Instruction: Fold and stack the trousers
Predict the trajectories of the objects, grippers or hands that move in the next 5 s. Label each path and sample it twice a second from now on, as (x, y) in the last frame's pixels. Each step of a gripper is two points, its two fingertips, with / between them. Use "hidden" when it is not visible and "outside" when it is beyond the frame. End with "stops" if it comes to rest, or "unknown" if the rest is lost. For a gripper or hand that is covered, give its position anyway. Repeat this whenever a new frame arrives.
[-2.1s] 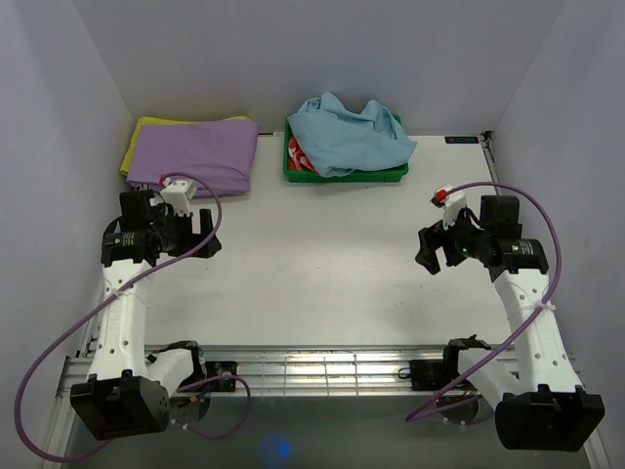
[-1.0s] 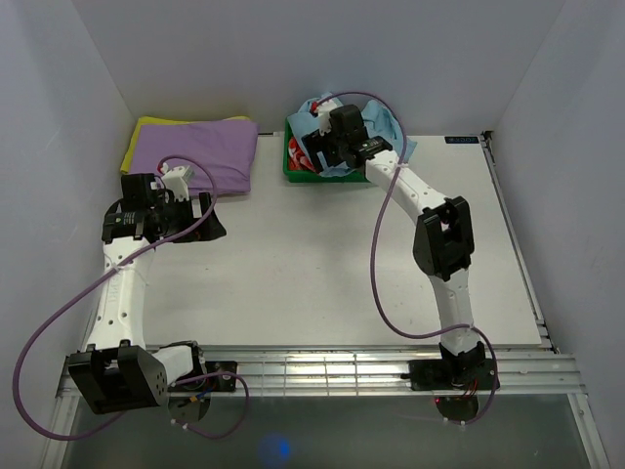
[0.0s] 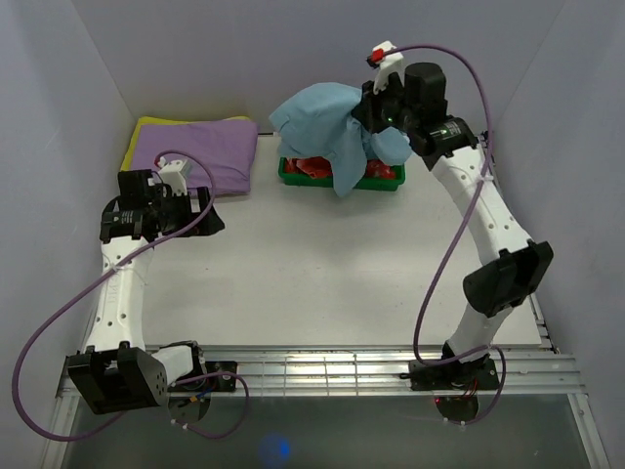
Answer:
light blue trousers: (338, 131) (330, 189) (340, 235) (351, 231) (352, 231) (352, 231) (352, 231) (352, 231) (351, 231) (350, 231) (356, 233)
robot's left gripper: (195, 225)/(223, 225) (208, 206)/(233, 214) (217, 213)/(239, 220) (218, 219)/(240, 225) (215, 222)/(238, 224) (216, 221)/(238, 221) (230, 221)/(252, 225) (264, 215)/(283, 218) (243, 214)/(262, 215) (245, 221)/(263, 221) (278, 231)/(296, 232)
robot's right gripper: (353, 111)/(355, 110) (365, 147)/(367, 145) (353, 221)/(355, 221) (391, 207)/(418, 198) (321, 229)/(343, 204) (327, 256)/(340, 236) (358, 214)/(358, 214) (325, 245)/(342, 223) (306, 226)/(324, 212) (317, 220)/(318, 220) (354, 188)/(356, 187)

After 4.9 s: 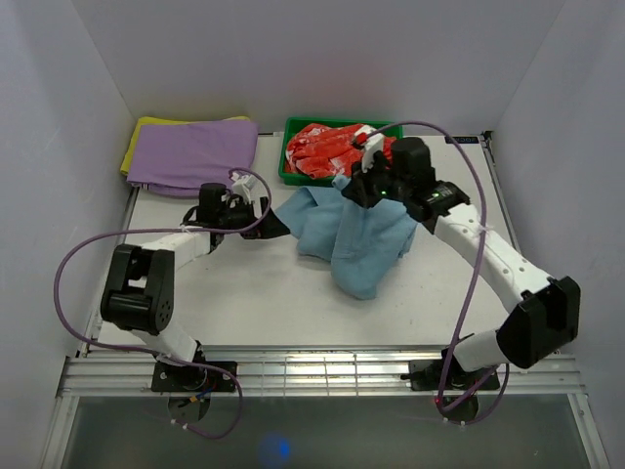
light blue trousers: (353, 233) (360, 232) (349, 230) (360, 241) (371, 252) (373, 255) (372, 254) (372, 257) (370, 262) (365, 260) (360, 253)
robot's left gripper: (272, 230)/(289, 230) (314, 230)/(323, 232) (279, 208)/(279, 208) (258, 254)/(258, 254) (328, 269)/(332, 278) (268, 218)/(285, 229) (282, 212)/(296, 224) (311, 236)/(320, 251) (274, 229)/(274, 229) (154, 264)/(154, 264) (142, 246)/(159, 244)
robot's right gripper: (343, 191)/(344, 190) (406, 192)/(408, 191) (437, 193)/(438, 191) (445, 204)/(446, 202) (446, 184)/(466, 173) (451, 247)/(475, 232) (447, 280)/(468, 269) (450, 280)/(465, 273) (459, 278)/(467, 275) (470, 276)/(476, 274) (483, 276)/(489, 273)

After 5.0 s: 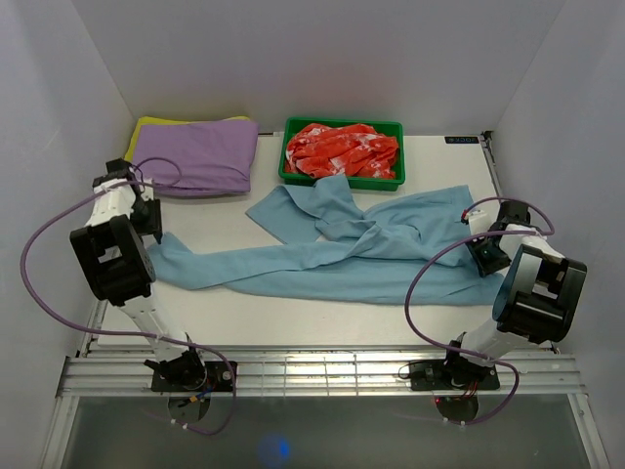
light blue trousers: (359, 252) (366, 257) (366, 257) (362, 257) (352, 253) (349, 252) (346, 252) (346, 252) (338, 258) (342, 271) (344, 276)
robot's left gripper: (142, 245)/(159, 243) (142, 254)/(170, 269) (168, 270)/(179, 289) (173, 262)/(173, 262) (179, 232)/(179, 232) (154, 214)/(176, 214) (142, 247)/(164, 246) (158, 251)/(161, 251) (143, 256)/(143, 256) (149, 314)/(149, 314) (177, 202)/(196, 213)
robot's right gripper: (483, 276)/(489, 273) (477, 282)/(501, 272) (470, 275)/(496, 262) (459, 293)/(475, 285) (464, 289)/(480, 280) (466, 289)/(482, 279) (463, 288)/(480, 275) (460, 297)/(475, 285) (466, 299)/(479, 286) (483, 308)/(490, 297) (462, 255)/(485, 235)

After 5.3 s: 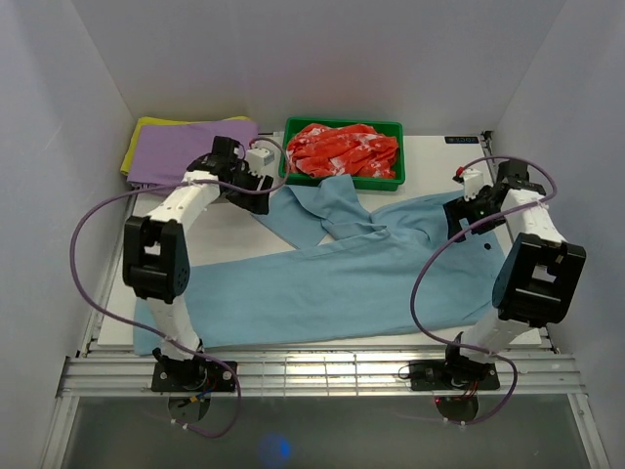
light blue trousers: (345, 279) (345, 279) (340, 276) (327, 271) (329, 274) (330, 276) (330, 275) (330, 274) (329, 274) (329, 278) (329, 281)
robot's left gripper: (250, 203)/(267, 212) (266, 214)/(268, 215) (195, 212)/(195, 212) (152, 202)/(152, 202) (151, 215)/(157, 218) (145, 230)/(164, 237) (172, 298)/(187, 303) (163, 259)/(176, 263) (174, 219)/(186, 221) (179, 250)/(186, 252) (147, 243)/(167, 249)
robot's right gripper: (450, 239)/(475, 228) (450, 252)/(477, 243) (456, 253)/(482, 244) (462, 254)/(489, 245) (463, 259)/(488, 249) (476, 265)/(500, 250) (472, 303)/(490, 287) (468, 291)/(483, 279) (453, 245)/(465, 238) (449, 266)/(459, 259) (457, 247)/(475, 231)

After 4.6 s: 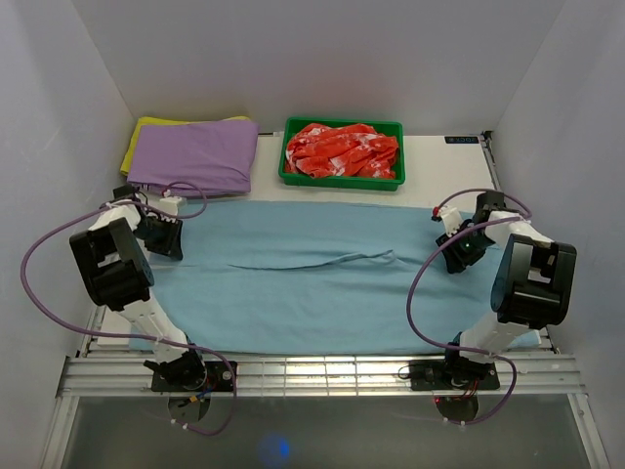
light blue trousers: (329, 279) (329, 281) (329, 281) (329, 282) (329, 282) (329, 282) (329, 282) (329, 282) (328, 278) (324, 283) (322, 305)
robot's left gripper: (174, 256)/(181, 258) (139, 225)/(162, 233) (158, 197)/(177, 205) (155, 187)/(172, 195) (152, 190)/(167, 196) (160, 202)/(175, 204) (169, 198)/(181, 199) (176, 204)/(179, 204) (165, 195)/(168, 196) (128, 209)/(130, 210) (147, 296)/(150, 297)
robot's right gripper: (450, 272)/(459, 264) (471, 224)/(491, 205) (485, 223)/(500, 209) (485, 228)/(489, 224) (486, 226)/(486, 225) (482, 226)/(483, 226) (482, 228)/(482, 227) (482, 227)/(482, 227) (487, 219)/(488, 219) (507, 236)/(508, 235) (494, 310)/(494, 309)

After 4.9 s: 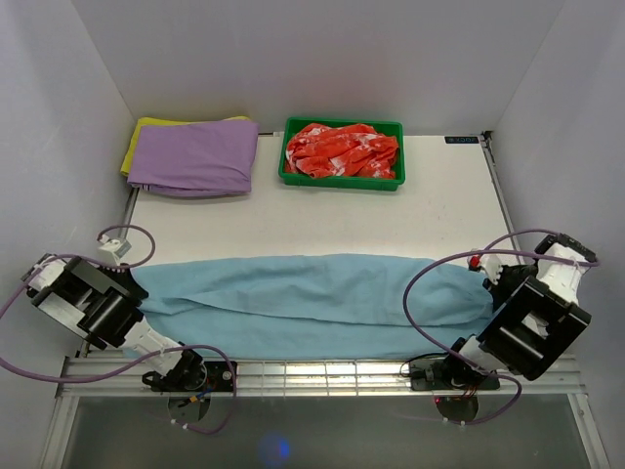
light blue trousers: (322, 307) (322, 291) (322, 266) (318, 275) (317, 279) stops
robot's left gripper: (145, 292)/(148, 293) (158, 276)/(161, 276) (142, 222)/(144, 222) (127, 251)/(129, 251) (135, 270)/(137, 270) (115, 258)/(131, 269) (184, 259)/(193, 266) (190, 285)/(193, 288) (189, 292)/(192, 296) (156, 267)/(167, 277) (151, 286)/(160, 299)
robot's right gripper: (496, 306)/(496, 306) (489, 299)/(489, 298) (498, 249)/(499, 249) (496, 281)/(496, 280) (500, 285)/(501, 284) (505, 298)/(512, 277) (461, 274)/(466, 261) (453, 287)/(454, 285) (465, 311)/(466, 306) (503, 304)/(515, 284) (506, 328)/(514, 299)

